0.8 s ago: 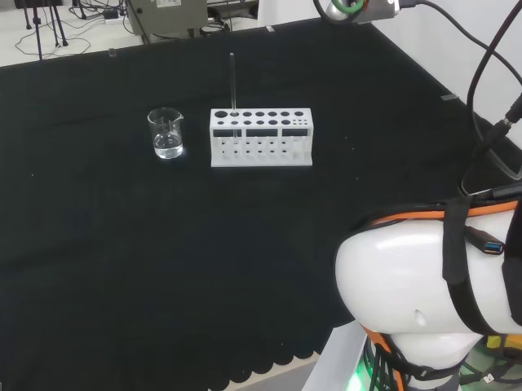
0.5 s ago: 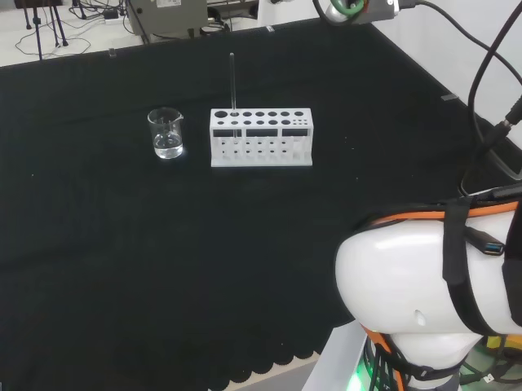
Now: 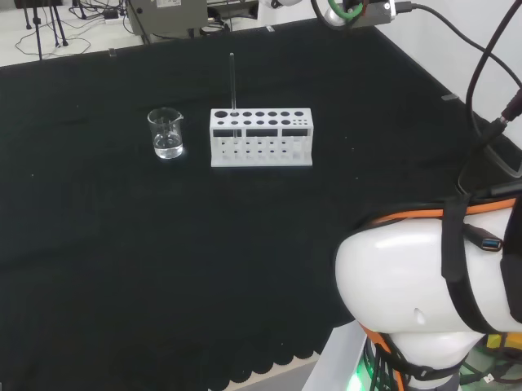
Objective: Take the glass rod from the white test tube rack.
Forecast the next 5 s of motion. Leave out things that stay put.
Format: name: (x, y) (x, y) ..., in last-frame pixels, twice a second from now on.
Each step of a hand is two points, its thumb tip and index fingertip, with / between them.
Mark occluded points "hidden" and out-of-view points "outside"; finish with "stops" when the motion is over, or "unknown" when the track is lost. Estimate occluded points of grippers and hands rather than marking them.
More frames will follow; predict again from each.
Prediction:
white robot hand: (271, 6)/(265, 2) (267, 8)/(259, 4) (256, 9)/(249, 5) (243, 8)/(236, 4) (235, 20)/(227, 15) (226, 32)/(219, 26) (228, 48)/(221, 43) (232, 62)/(224, 56) (232, 70)/(225, 64) (232, 77)/(225, 71) (232, 80)/(225, 75)

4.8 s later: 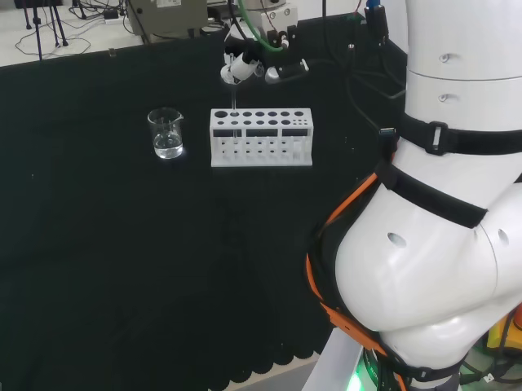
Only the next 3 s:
clear glass rod: (234, 106) (234, 106) (234, 106) (234, 100) (233, 82) (230, 58) (229, 37)
white robot hand: (232, 81)/(225, 75) (232, 79)/(225, 74) (232, 77)/(225, 73) (233, 72)/(225, 68) (233, 59)/(225, 53) (232, 39)/(223, 32) (232, 20)/(223, 14)

